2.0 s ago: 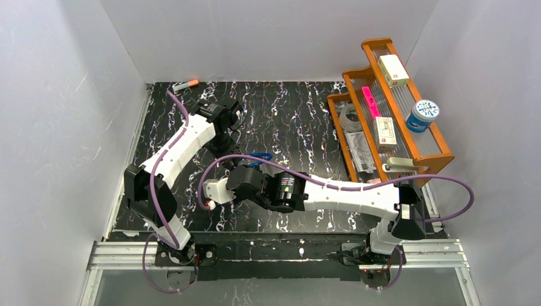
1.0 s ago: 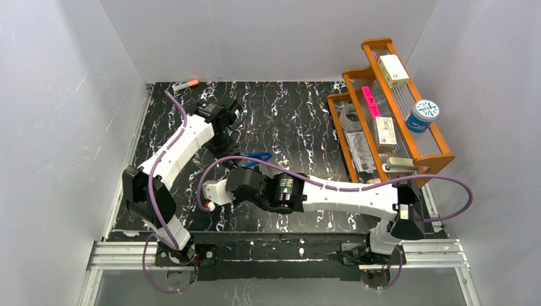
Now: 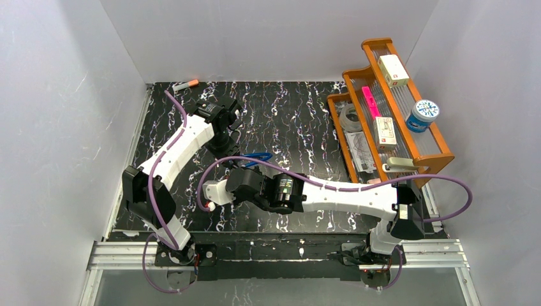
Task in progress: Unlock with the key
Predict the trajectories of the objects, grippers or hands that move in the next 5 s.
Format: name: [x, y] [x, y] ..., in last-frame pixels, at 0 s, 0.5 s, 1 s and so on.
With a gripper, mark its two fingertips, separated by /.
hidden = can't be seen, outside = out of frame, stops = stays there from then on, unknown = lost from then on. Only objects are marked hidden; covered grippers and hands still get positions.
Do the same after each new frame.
blue cable lock: [254, 160] [254, 160] [254, 160] [254, 160] [254, 160] [254, 160] [254, 160] [254, 157] [257, 157] [258, 141] [262, 119]
robot's left gripper: [233, 167]/[235, 165] [232, 167]/[235, 165] [232, 167]/[234, 165] [232, 168]/[234, 166] [232, 168]/[234, 166] [232, 169]/[234, 167] [232, 168]/[234, 166] [235, 164]/[237, 162] [239, 167]/[240, 164] [236, 156]/[238, 154] [238, 134]/[240, 133]
robot's right gripper: [244, 173]/[244, 173] [244, 173]/[244, 173] [249, 174]/[249, 174] [247, 174]/[247, 174] [246, 174]/[246, 174] [245, 174]/[245, 174] [243, 173]/[243, 173] [243, 169]/[243, 169] [247, 180]/[247, 161] [253, 173]/[267, 157] [247, 168]/[261, 166]

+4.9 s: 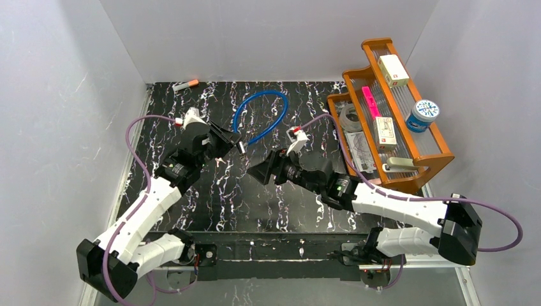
blue cable lock: [260, 121] [278, 106] [277, 110] [261, 145] [252, 159] [252, 159] [252, 159] [260, 156] [274, 151] stops
small silver keys: [245, 159] [249, 148] [246, 147] [234, 181] [225, 187] [224, 185] [224, 185] [239, 184] [250, 173] [249, 176] [250, 181]
robot's left gripper: [238, 136]/[239, 134] [246, 120]/[248, 119] [245, 119]/[246, 118] [240, 122]/[240, 122] [232, 155]/[240, 149] [224, 165]/[234, 162] [223, 174]/[229, 173] [237, 173]/[241, 171] [251, 163]/[254, 159] [250, 167]/[253, 164] [250, 169]/[253, 166]
robot's right gripper: [248, 169]/[262, 167] [246, 156]/[256, 155] [245, 148]/[252, 146] [248, 143]/[263, 146] [272, 152]/[287, 157] [272, 168]/[287, 173] [271, 170]/[286, 175] [266, 175]/[281, 181] [254, 170]/[261, 175] [255, 163]/[267, 172] [271, 155]/[274, 158]

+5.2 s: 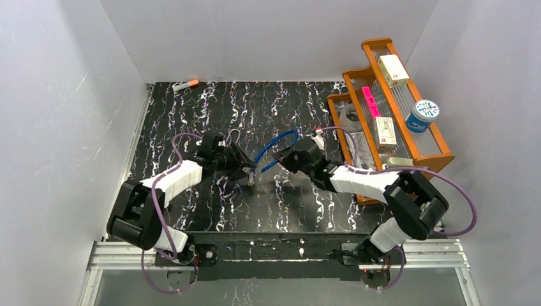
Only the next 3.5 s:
blue cable lock: [274, 155] [270, 153] [270, 149] [277, 157] [284, 165] [290, 175] stops
small silver keys: [251, 183] [243, 190] [237, 177] [238, 176] stops
robot's left gripper: [250, 173]/[257, 166] [251, 171]/[262, 158] [234, 171]/[249, 160] [226, 166]/[242, 155] [221, 164]/[238, 155] [210, 158]/[228, 149] [187, 139]/[210, 128] [130, 133]/[159, 119]
robot's right gripper: [274, 154]/[276, 156] [273, 147]/[274, 148] [276, 153]/[278, 154] [296, 171]/[299, 172] [305, 167]/[322, 171] [324, 163]/[346, 167] [333, 125]/[360, 126] [372, 95]/[405, 94]

